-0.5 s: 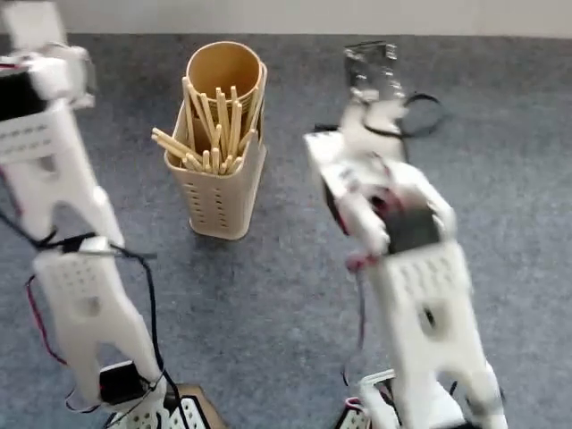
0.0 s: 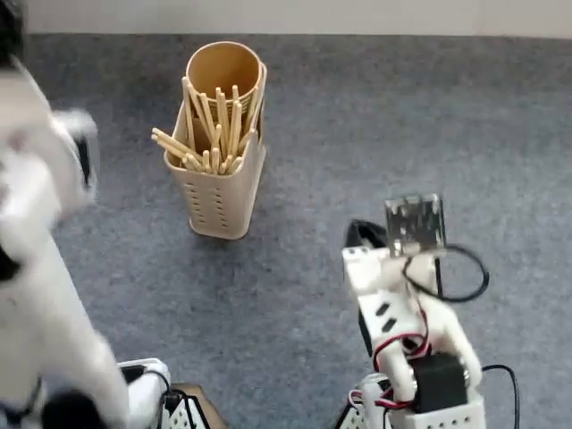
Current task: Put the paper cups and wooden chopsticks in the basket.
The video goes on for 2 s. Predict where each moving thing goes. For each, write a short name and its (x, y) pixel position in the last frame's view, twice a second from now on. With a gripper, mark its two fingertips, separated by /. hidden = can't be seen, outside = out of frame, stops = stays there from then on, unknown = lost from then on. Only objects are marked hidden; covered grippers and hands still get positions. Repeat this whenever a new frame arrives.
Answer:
left gripper: (71, 139)/(54, 139) (117, 219)/(103, 218) (154, 287)/(143, 285) (154, 302)/(143, 301) (154, 317)/(144, 316)
right gripper: (365, 224)/(354, 223) (373, 254)/(362, 252) (380, 280)/(369, 279) (381, 295)/(371, 295) (382, 310)/(372, 310)

